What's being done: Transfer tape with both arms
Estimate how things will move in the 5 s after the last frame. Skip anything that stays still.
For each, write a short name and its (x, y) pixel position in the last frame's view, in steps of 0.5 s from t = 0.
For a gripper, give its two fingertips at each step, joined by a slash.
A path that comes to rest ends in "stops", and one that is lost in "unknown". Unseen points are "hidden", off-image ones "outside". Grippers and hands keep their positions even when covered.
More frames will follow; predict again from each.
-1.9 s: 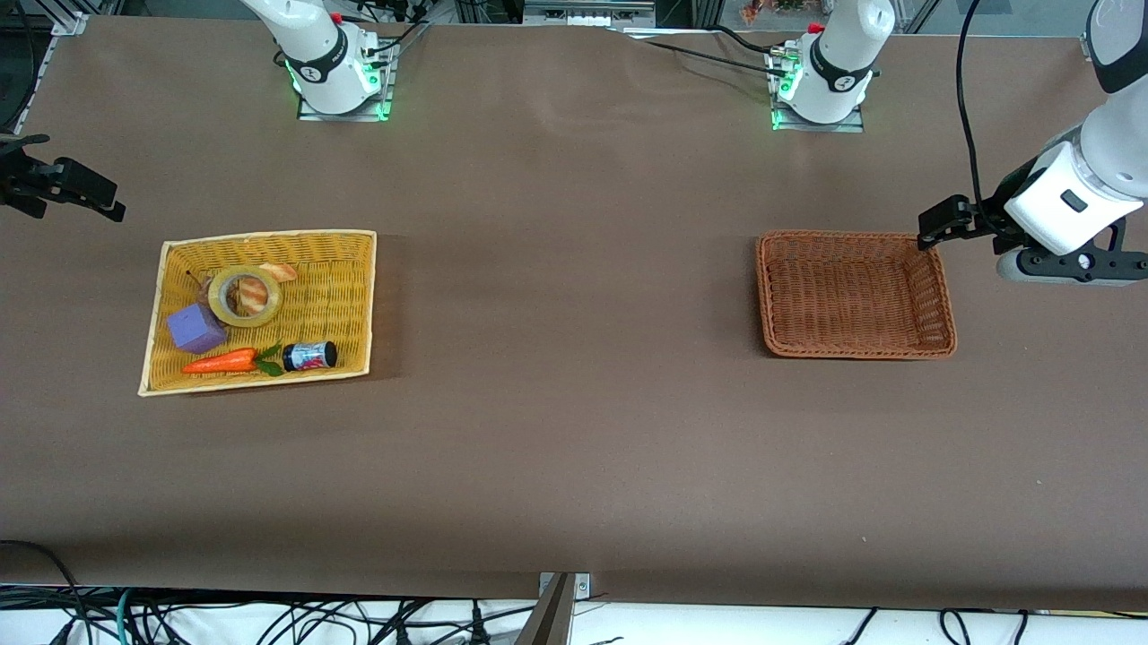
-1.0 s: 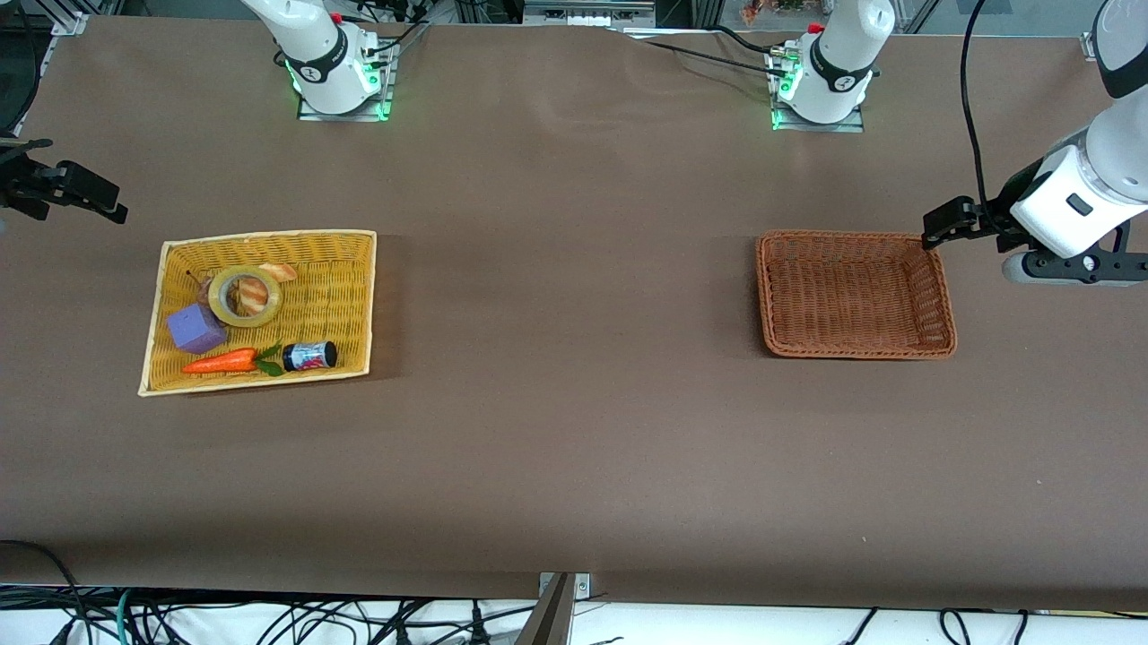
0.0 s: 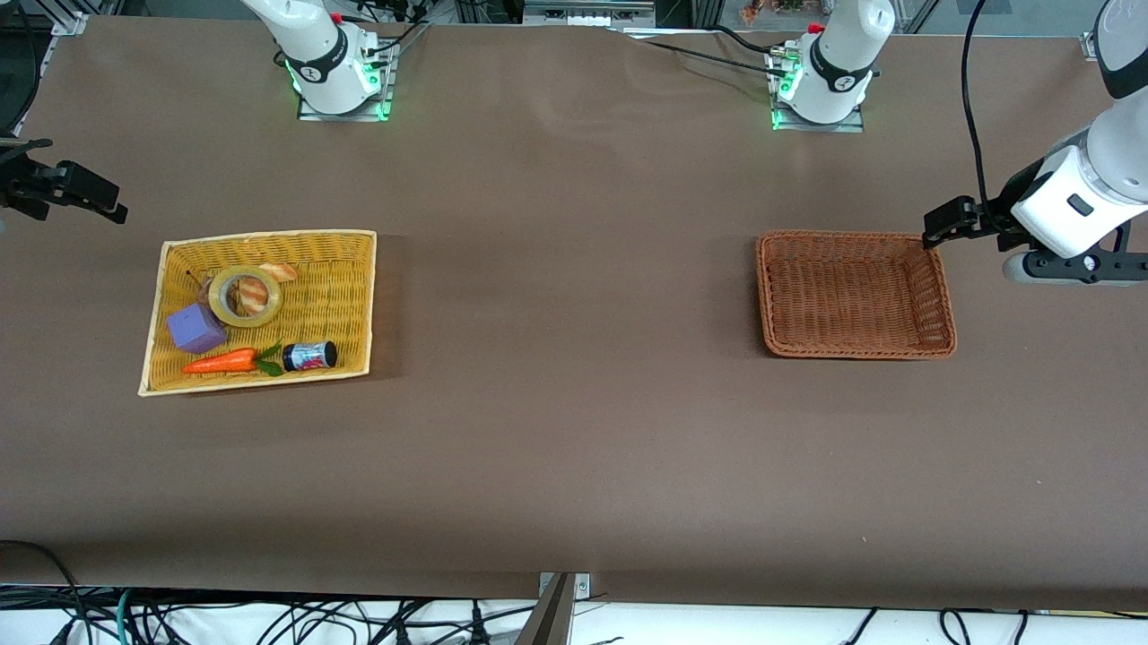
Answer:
yellow tape roll: (246, 296) (246, 296) (246, 296) (246, 296) (246, 296) (246, 296) (246, 296) (245, 296) (245, 293) (276, 291) (408, 277)
robot's right gripper: (48, 213)/(120, 217) (48, 213)/(120, 217) (47, 214)/(118, 218) (100, 249)/(164, 252) (170, 284)/(225, 280) (169, 291)/(222, 281) (179, 304)/(229, 294) (196, 306)/(229, 300) (209, 303)/(221, 301) (235, 296)/(248, 296) (374, 275)/(386, 277)

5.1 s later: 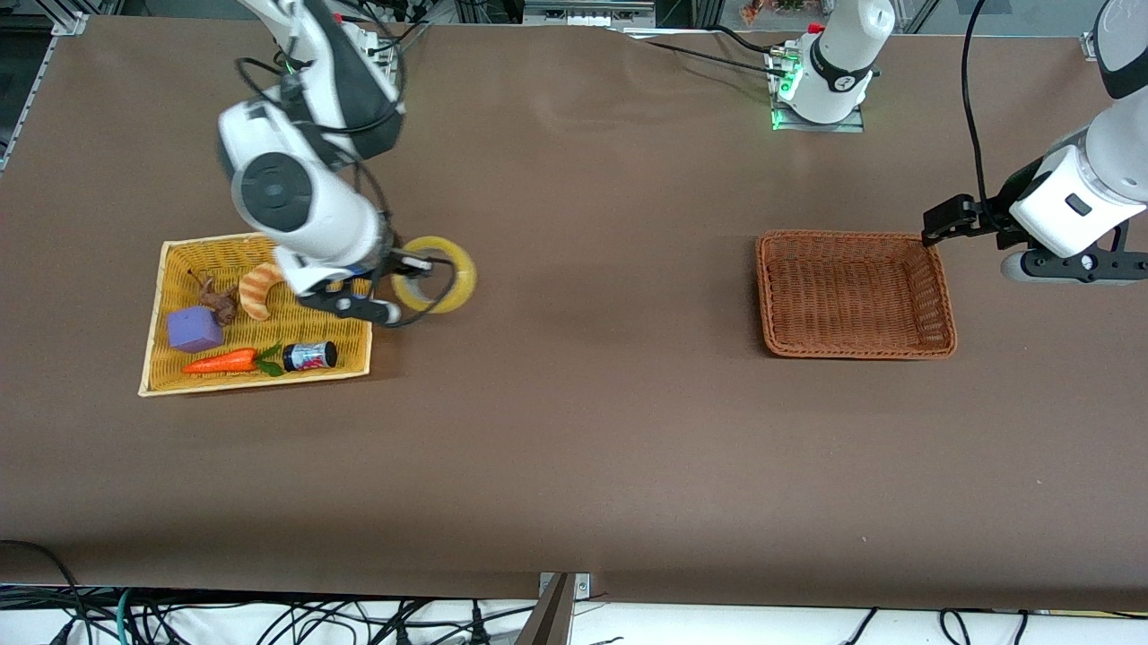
yellow tape roll: (434, 274) (533, 292) (552, 301) (570, 310) stops
robot's left gripper: (926, 239)/(994, 241) (926, 239)/(994, 241) (926, 239)/(994, 241) (925, 236)/(994, 239) (925, 235)/(993, 238) (925, 235)/(993, 238) (916, 240)/(983, 243) (886, 263)/(948, 266) (875, 238)/(934, 241) (791, 243)/(846, 246) (712, 267)/(763, 266)
robot's right gripper: (400, 270)/(412, 273) (504, 285)/(515, 289) (525, 305)/(536, 308) (542, 307)/(553, 309) (544, 314)/(555, 316) (529, 319)/(562, 324) (405, 321)/(463, 322) (189, 318)/(250, 320) (119, 306)/(186, 305) (34, 231)/(114, 233) (36, 198)/(113, 204)

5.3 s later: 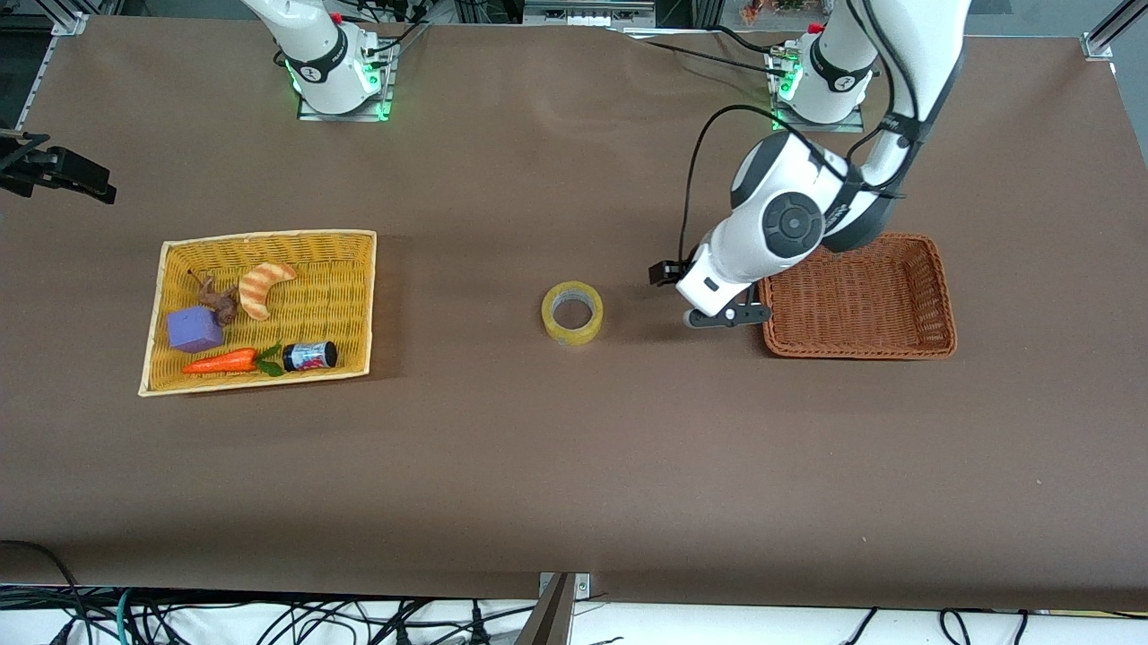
yellow tape roll: (572, 314) (572, 314) (572, 314) (572, 314) (584, 316) (657, 299) (787, 275) (851, 277) (840, 292) (843, 300) (843, 301)
robot's left gripper: (661, 279)/(709, 276) (603, 289)/(649, 283) (580, 304)/(624, 295) (575, 309)/(614, 300) (594, 310)/(604, 308) (666, 304)/(678, 303) (834, 275)/(846, 279) (859, 285)/(870, 290) (861, 301)/(872, 306) (856, 305)/(879, 316) (889, 275)/(940, 297)
robot's right gripper: (34, 190)/(110, 196) (36, 206)/(109, 213) (37, 210)/(110, 217) stops

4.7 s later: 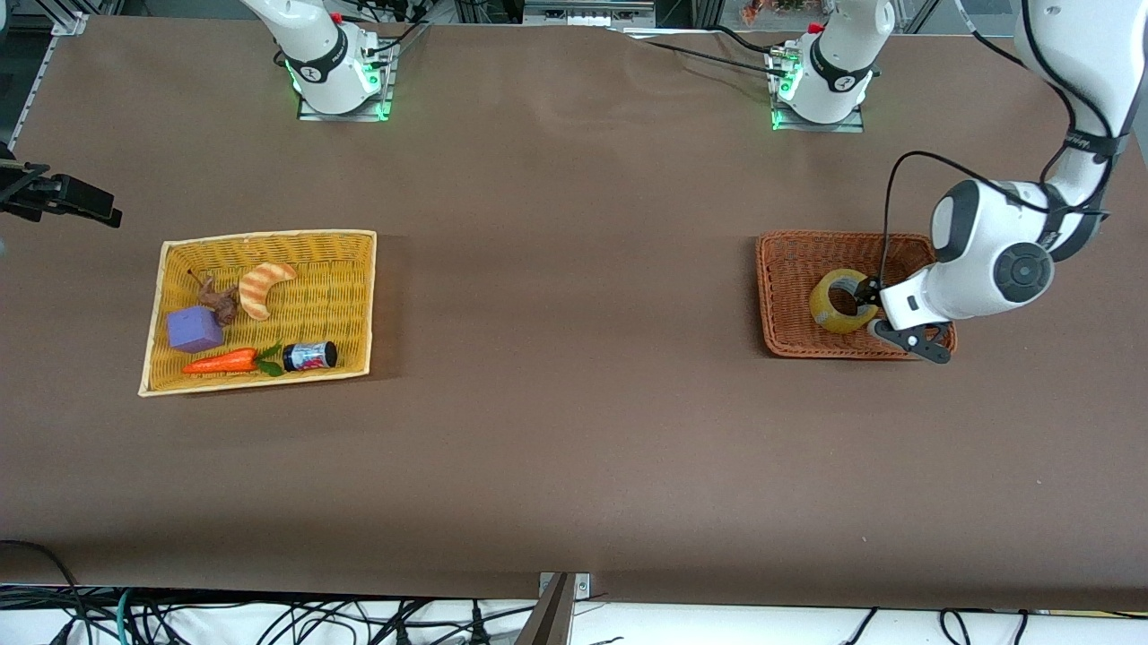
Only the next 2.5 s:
robot's left gripper: (860, 301)/(893, 316) (901, 259)/(957, 284) (895, 243)/(957, 266) (892, 229)/(960, 247) (906, 229)/(978, 247) (921, 216)/(995, 234)

